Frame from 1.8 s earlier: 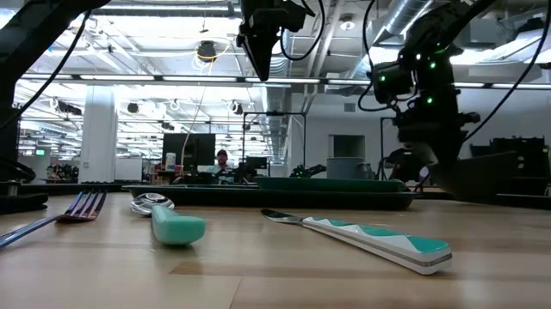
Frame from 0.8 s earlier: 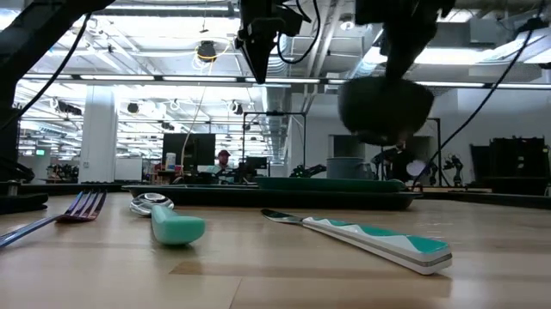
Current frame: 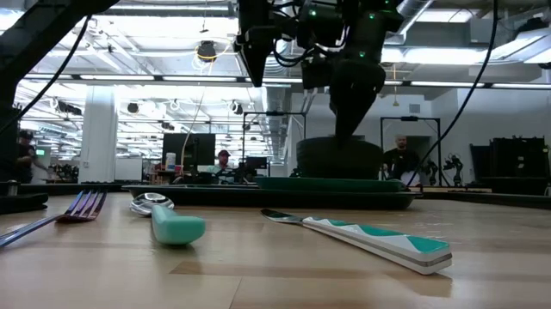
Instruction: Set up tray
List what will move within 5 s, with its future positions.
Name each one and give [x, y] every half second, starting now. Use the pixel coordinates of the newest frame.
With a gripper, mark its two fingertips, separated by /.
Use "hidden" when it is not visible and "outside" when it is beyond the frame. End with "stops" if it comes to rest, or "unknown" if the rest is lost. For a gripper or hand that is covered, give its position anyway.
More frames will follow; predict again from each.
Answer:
robot's left gripper: [258, 87]/[258, 87] [257, 88]/[258, 88] [257, 88]/[258, 88] [253, 78]/[253, 78] [242, 47]/[243, 47] [242, 53]/[243, 52] [247, 48]/[248, 47] [238, 74]/[239, 73] [235, 77]/[235, 76] [234, 74]/[234, 73] [227, 69]/[227, 67]
robot's right gripper: [343, 145]/[343, 145] [336, 143]/[335, 143] [333, 141]/[332, 143] [324, 119]/[324, 124] [330, 52]/[327, 61] [394, 13]/[386, 29] outside outside outside outside [494, 16]/[474, 30]

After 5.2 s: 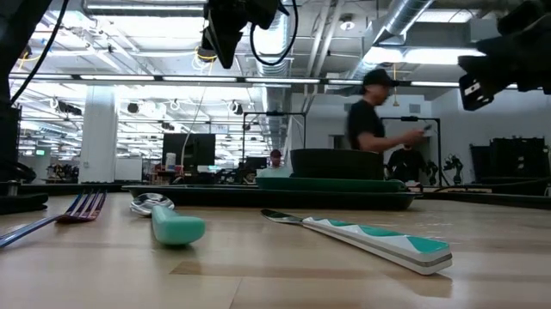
robot's left gripper: [227, 67]/[227, 65] [227, 67]/[227, 65] [227, 67]/[227, 65] [208, 63]/[207, 61] [98, 61]/[96, 59] [25, 100]/[20, 97] outside outside [28, 190]/[12, 189] [9, 192]/outside [6, 219]/outside

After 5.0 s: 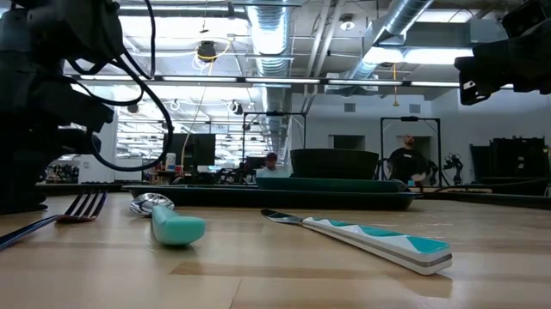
black cloth napkin: [19, 203] [22, 203] [69, 191] [116, 180] [170, 167] [199, 172] [203, 173] [206, 173] [204, 177] [199, 183] [199, 183]
robot's left gripper: [6, 219]/outside [10, 216]/[10, 217] [101, 156]/[101, 156] [158, 142]/[158, 142] [201, 134]/[201, 134] [212, 152]/[212, 152] [217, 152]/[217, 152] [220, 153]/[220, 153] [226, 147]/[225, 151] [222, 137]/[221, 144] [224, 121]/[227, 124]

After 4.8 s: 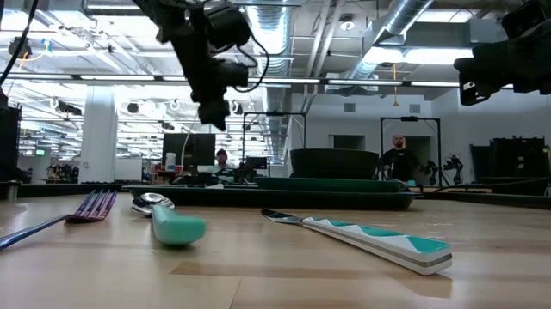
iridescent metal fork: [60, 218] [60, 218] [60, 218] [60, 218] [60, 218] [60, 218] [60, 218] [63, 219] [65, 218] [66, 215] [110, 110]
robot's left gripper: [223, 125]/[224, 131] [219, 130]/[224, 130] [218, 130]/[226, 125] [170, 117]/[183, 112] [74, 87]/[96, 83] [47, 106]/[76, 100] [16, 215]/[53, 209] [40, 228]/[73, 222] [33, 253]/[41, 252] [37, 224]/[38, 224] [115, 113]/[115, 113]

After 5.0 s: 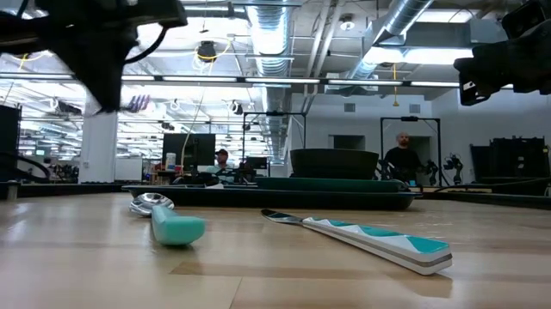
iridescent metal fork: [110, 110] [156, 118] [184, 135] [192, 176] [194, 183] stops
robot's left gripper: [115, 113]/[115, 113] [171, 113]/[171, 113] [186, 136]/[186, 136] [189, 182]/[189, 182] [192, 185]/[192, 185] [190, 185]/[193, 185] [187, 178]/[193, 178] [213, 124]/[219, 123] [191, 106]/[201, 103] [171, 153]/[185, 149] [165, 156]/[197, 147]

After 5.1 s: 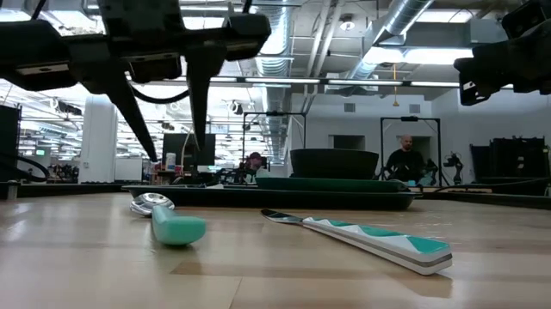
spoon with mint green handle: [165, 218] [165, 218] [165, 218] [165, 218] [165, 218] [165, 218] [165, 218] [163, 218] [163, 211] [183, 173] [203, 135]
robot's left gripper: [157, 160]/[196, 151] [162, 165]/[195, 159] [166, 167]/[195, 162] [198, 155]/[221, 144] [140, 169]/[122, 165] [142, 169]/[109, 167] [178, 166]/[145, 167] [171, 223]/[138, 229] [145, 228]/[138, 229] [134, 180]/[128, 180] [195, 133]/[192, 133]

